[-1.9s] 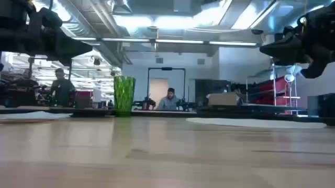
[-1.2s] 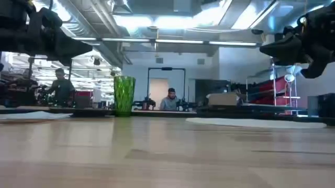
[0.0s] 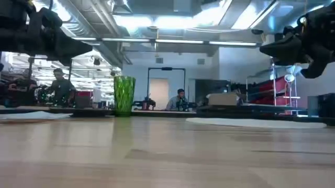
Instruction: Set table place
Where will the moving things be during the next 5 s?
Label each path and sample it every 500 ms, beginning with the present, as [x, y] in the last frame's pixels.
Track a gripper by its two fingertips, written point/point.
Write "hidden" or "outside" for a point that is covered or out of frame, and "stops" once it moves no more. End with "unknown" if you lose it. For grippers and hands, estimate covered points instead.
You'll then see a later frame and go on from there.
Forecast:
left gripper: [93, 48]/[91, 49] [93, 48]/[91, 49] [93, 48]/[91, 49] [93, 48]/[91, 49] [93, 48]/[91, 49] [93, 48]/[91, 49] [93, 48]/[91, 49] [93, 33]/[91, 35] [105, 25]/[104, 27] [146, 36]/[144, 38] [176, 66]/[174, 67]
right gripper: [260, 49]/[261, 50] [260, 49]/[261, 50] [260, 49]/[261, 50] [260, 49]/[261, 50] [260, 49]/[261, 50] [260, 49]/[261, 50] [260, 49]/[261, 50] [266, 21]/[267, 23] [266, 19]/[267, 21] [264, 25]/[265, 27] [265, 24]/[266, 26]

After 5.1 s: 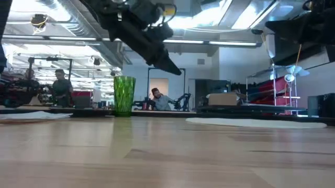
white round placemat: [255, 123] [255, 123] [255, 123] [247, 125] [239, 127] [234, 127] [229, 127] [224, 127] stops
left gripper: [181, 73]/[179, 74] [186, 89]/[184, 90] [201, 110]/[191, 108] [179, 116]/[175, 115] [158, 122]/[160, 122] [135, 111]/[138, 110] [112, 94]/[114, 94] [88, 78]/[91, 78] [99, 51]/[102, 50] [107, 40]/[109, 39] [84, 57]/[86, 55]
right gripper: [265, 23]/[266, 26] [257, 44]/[259, 46] [242, 49]/[244, 50] [251, 58]/[253, 58] [259, 67]/[262, 66] [259, 77]/[260, 76] [256, 88]/[256, 87] [252, 99]/[251, 97] [238, 68]/[239, 68] [231, 50]/[233, 51] [232, 49]/[233, 50]

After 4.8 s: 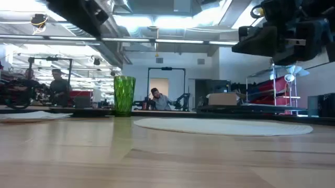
white round placemat: [224, 127] [224, 127] [224, 127] [224, 127] [224, 127] [224, 127] [224, 127] [224, 127] [225, 127] [231, 127] [237, 126]
fork with wooden handle: [22, 121] [22, 121] [22, 121] [22, 121] [22, 121] [26, 121] [29, 122] [28, 122] [32, 122] [64, 122] [97, 122]
left gripper: [98, 38]/[100, 37] [62, 84]/[65, 83] [62, 104]/[66, 102] [25, 106]/[31, 104] [5, 119]/[12, 118] [15, 119]/[23, 118] [24, 120]/[29, 118] [27, 124]/[21, 121] [30, 121]/[31, 119] [71, 103]/[73, 101] [112, 85]/[115, 84]

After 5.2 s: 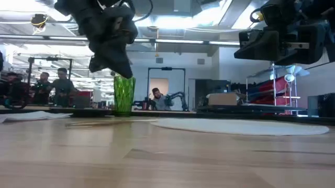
white round placemat: [239, 126] [239, 126] [239, 126] [239, 126] [239, 126] [239, 126] [239, 126] [239, 126] [247, 126] [260, 126] [260, 126]
fork with wooden handle: [110, 122] [108, 123] [108, 123] [108, 123] [109, 123] [108, 123] [102, 123] [113, 122] [167, 110] [182, 119] [181, 124]
left gripper: [128, 78]/[131, 77] [116, 86]/[119, 85] [94, 117]/[99, 115] [91, 122]/[96, 120] [98, 118]/[102, 117] [99, 123]/[94, 121] [97, 125]/[92, 123] [101, 125]/[102, 123] [147, 100]/[150, 99] [166, 92]/[169, 90] [165, 93]/[168, 91]
right gripper: [234, 55]/[236, 56] [234, 55]/[236, 56] [234, 56]/[236, 57] [234, 56]/[236, 58] [234, 57]/[236, 58] [234, 58]/[236, 59] [234, 58]/[236, 60] [234, 58]/[236, 60] [234, 58]/[236, 60] [235, 63]/[236, 64] [234, 66]/[235, 67]

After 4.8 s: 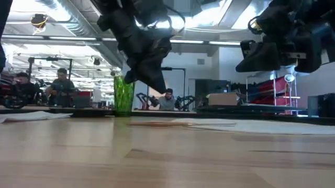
white round placemat: [260, 126] [260, 126] [260, 126] [251, 126] [241, 126] [231, 126] [225, 126] stops
fork with wooden handle: [181, 124] [181, 124] [181, 124] [180, 124] [172, 127] [165, 131] [167, 128] [167, 128] [168, 128] [170, 127] [174, 123]
left gripper: [162, 94]/[165, 92] [169, 91]/[171, 90] [180, 109]/[178, 107] [167, 122]/[170, 121] [160, 123]/[163, 121] [153, 124]/[156, 122] [135, 97]/[138, 95] [122, 100]/[129, 99] [121, 114]/[127, 112] [120, 123]/[125, 120] [119, 114]/[124, 112]
right gripper: [236, 69]/[237, 70] [231, 63]/[232, 64] [218, 78]/[220, 79] [222, 83]/[224, 83] [215, 88]/[217, 89] [207, 94]/[209, 95] [207, 93]/[209, 94] [208, 95]/[210, 95] stops

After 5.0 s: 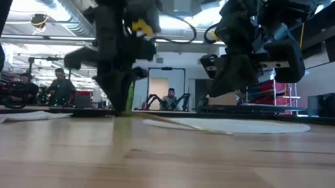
fork with wooden handle: [174, 123] [186, 116] [198, 111] [213, 108] [223, 114] [228, 126] [228, 126] [227, 126] [225, 126] [228, 126] [230, 127]
left gripper: [119, 114]/[124, 112] [132, 101]/[136, 99] [146, 92]/[149, 90] [162, 84]/[165, 82] [168, 95]/[171, 93] [165, 119]/[167, 117] [165, 120]/[168, 118] [162, 122]/[165, 120] [159, 124]/[162, 122] stops
right gripper: [209, 95]/[211, 96] [213, 79]/[215, 80] [218, 66]/[220, 66] [221, 61]/[223, 61] [230, 74]/[230, 74] [244, 96]/[242, 95] [252, 119]/[249, 117] [257, 126]/[254, 123] [261, 129]/[258, 126] stops

